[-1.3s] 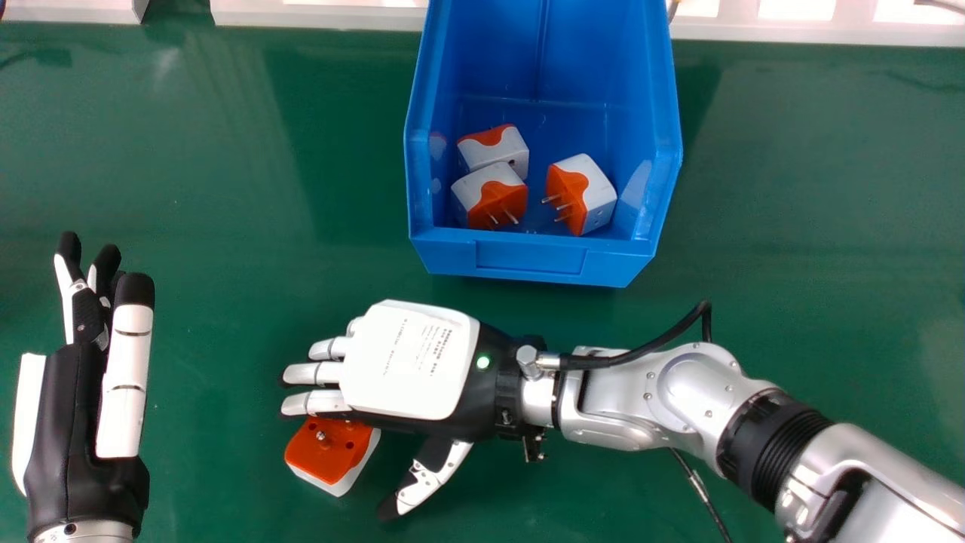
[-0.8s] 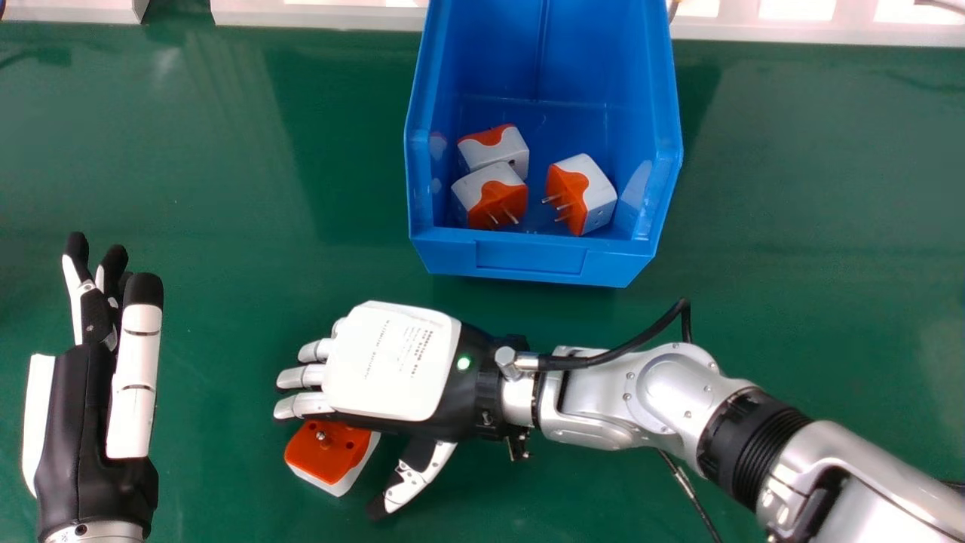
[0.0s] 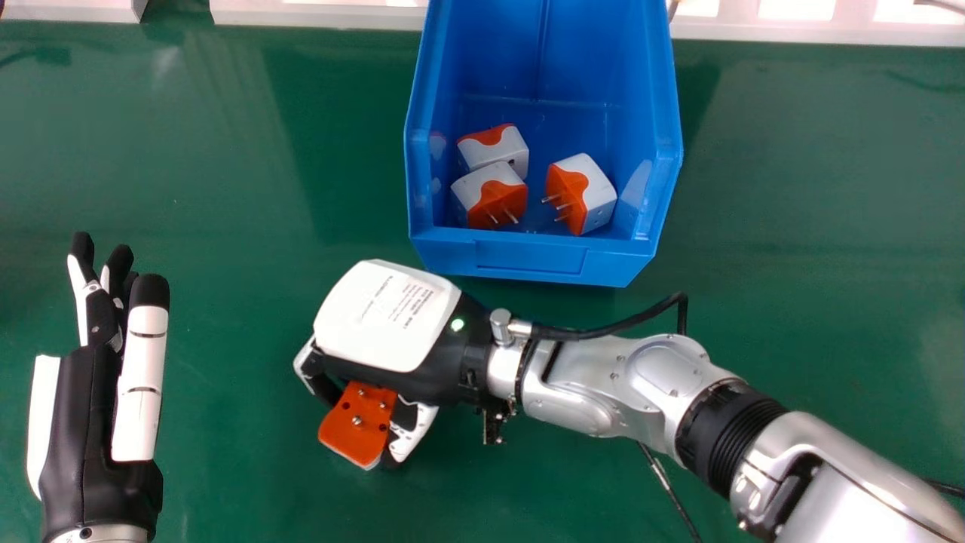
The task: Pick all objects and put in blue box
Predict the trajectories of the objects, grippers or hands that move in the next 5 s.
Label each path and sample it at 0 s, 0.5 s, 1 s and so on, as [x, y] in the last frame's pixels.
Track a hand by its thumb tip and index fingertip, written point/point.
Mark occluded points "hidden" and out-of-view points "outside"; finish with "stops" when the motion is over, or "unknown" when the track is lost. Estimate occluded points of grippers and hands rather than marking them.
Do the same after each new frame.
orange and white plug adapter: [360, 424] [396, 385] [437, 341] [510, 149] [516, 103] [515, 146] [519, 168] [511, 151] [504, 134] stops
right robot hand: [389, 462]/[336, 404] [414, 433]/[368, 356] [442, 400]/[404, 299] [501, 208]/[487, 106] [518, 154]/[502, 68] [530, 190]/[503, 114] [526, 207]/[504, 124] [496, 183]/[495, 80] [466, 158]/[485, 36] [466, 148]/[485, 3] [484, 354]/[514, 139]

